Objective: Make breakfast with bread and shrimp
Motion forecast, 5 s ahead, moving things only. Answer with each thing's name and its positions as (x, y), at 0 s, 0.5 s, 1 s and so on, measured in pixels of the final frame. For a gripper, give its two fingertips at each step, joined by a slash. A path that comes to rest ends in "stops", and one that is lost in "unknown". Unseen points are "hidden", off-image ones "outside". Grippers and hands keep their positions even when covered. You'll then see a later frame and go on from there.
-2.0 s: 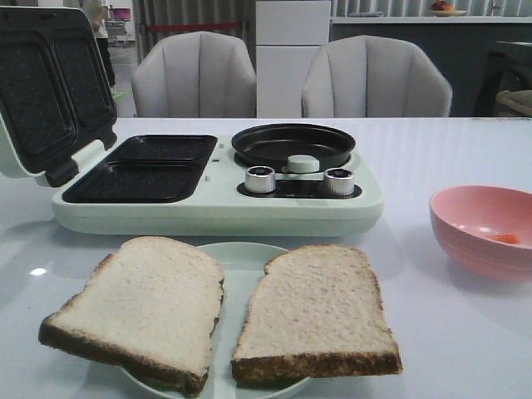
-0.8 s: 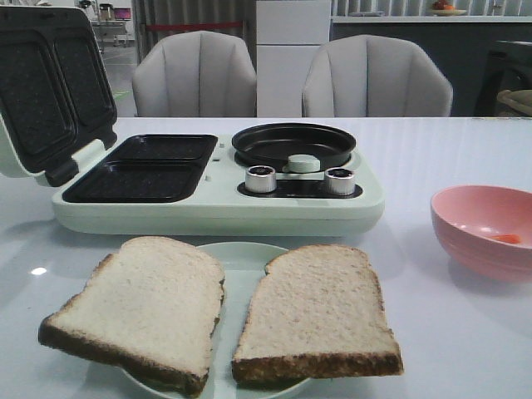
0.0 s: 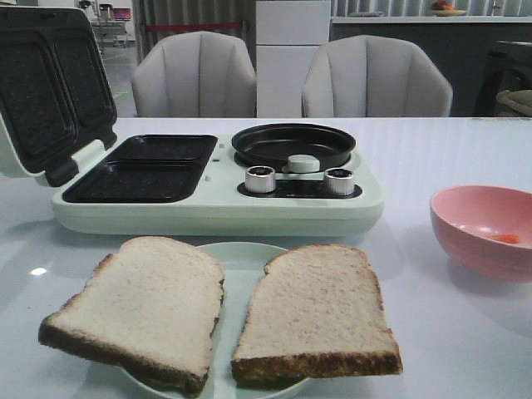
pale bread slice: (137, 312) (137, 312) (137, 312) (137, 312) (137, 312) (137, 312) (140, 303) (133, 230) (118, 97) (131, 22) (153, 60)
robot's left gripper: outside outside outside outside (65, 267)/(24, 380) (104, 283)/(69, 383) (96, 302)/(77, 358) (93, 290)/(84, 319) (11, 38)/(15, 71) outside/(59, 18) (106, 48)/(109, 65)

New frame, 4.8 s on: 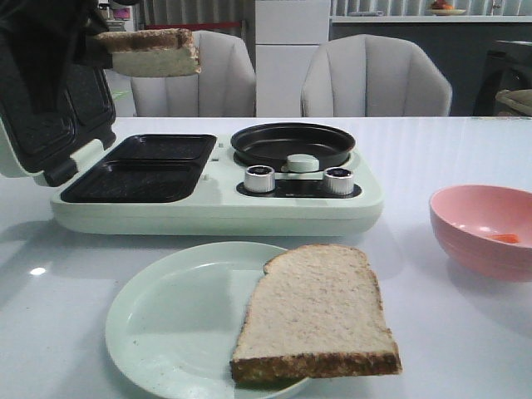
pale bread slice: (148, 52) (160, 72) (168, 95) (166, 128) (166, 137) stops
robot's left gripper: (94, 33)/(97, 53) (107, 55)/(110, 71) (144, 96)/(146, 109) (139, 113)/(141, 138) (133, 98)/(137, 133) (72, 28)/(94, 75) outside/(23, 170) outside stops
robot's right gripper: outside outside outside outside outside outside outside outside outside (409, 279)/(470, 304) (338, 295)/(393, 317)

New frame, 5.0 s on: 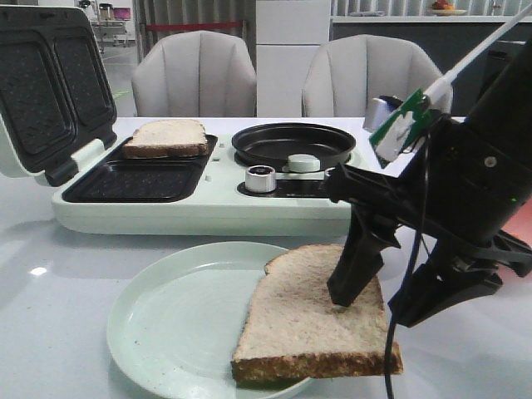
darker bread slice: (316, 313) (313, 313) (326, 298) (315, 198) (189, 123) (134, 141) (132, 154) (137, 160) (143, 167) stops
robot's right gripper: (338, 295)/(393, 317) (327, 306)/(366, 322) (327, 280)/(355, 292) (317, 154)/(342, 169) (187, 70)/(207, 86) (132, 115)/(151, 129) (132, 120)/(164, 139) (246, 13)/(281, 21) outside outside outside

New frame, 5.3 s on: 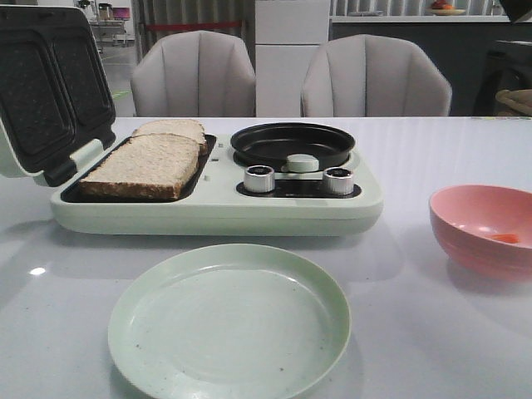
mint green sandwich maker lid: (50, 93) (50, 93) (50, 93) (53, 92) (84, 106) (140, 143) (140, 149) stops
robot's left gripper: outside outside outside outside (49, 67)/(58, 63) (148, 27)/(158, 25) outside outside (83, 17)/(92, 15) stops

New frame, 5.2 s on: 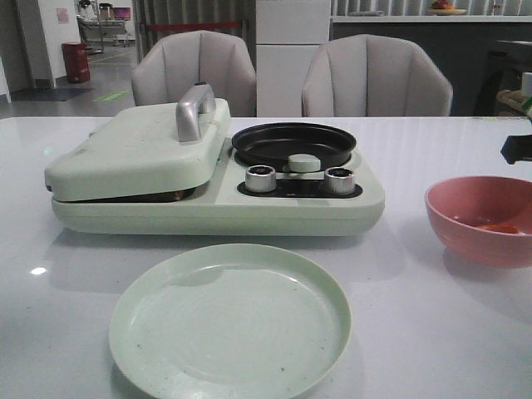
pink bowl: (489, 220) (420, 83) (362, 48) (343, 31) (332, 11) (321, 3) (342, 7) (387, 22) (487, 83) (490, 165) (492, 232)
shrimp: (499, 230) (420, 104) (364, 75) (344, 60) (330, 40) (303, 107) (284, 136) (271, 147) stops
shrimp: hidden (409, 109) (357, 83) (338, 67) (325, 46) (307, 131) (303, 155) stops
robot's left gripper: (83, 17)/(92, 15) (83, 17)/(92, 15) (82, 22)/(91, 21) (81, 25)/(90, 24) (75, 46)/(84, 45) (76, 42)/(84, 42) stops
robot's right gripper: outside (463, 55)/(479, 51) (394, 13)/(408, 1) outside outside outside outside outside outside outside outside

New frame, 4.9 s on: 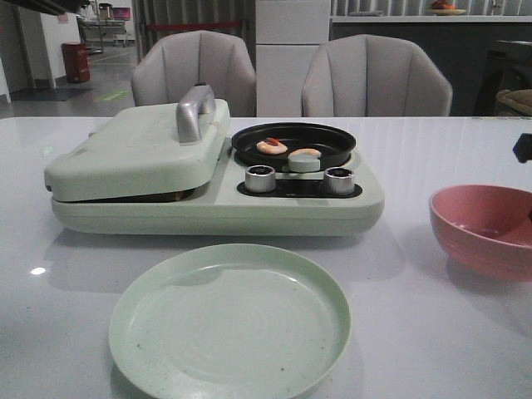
robot's left gripper: (77, 39)/(86, 38) (76, 41)/(85, 41) outside outside outside outside stops

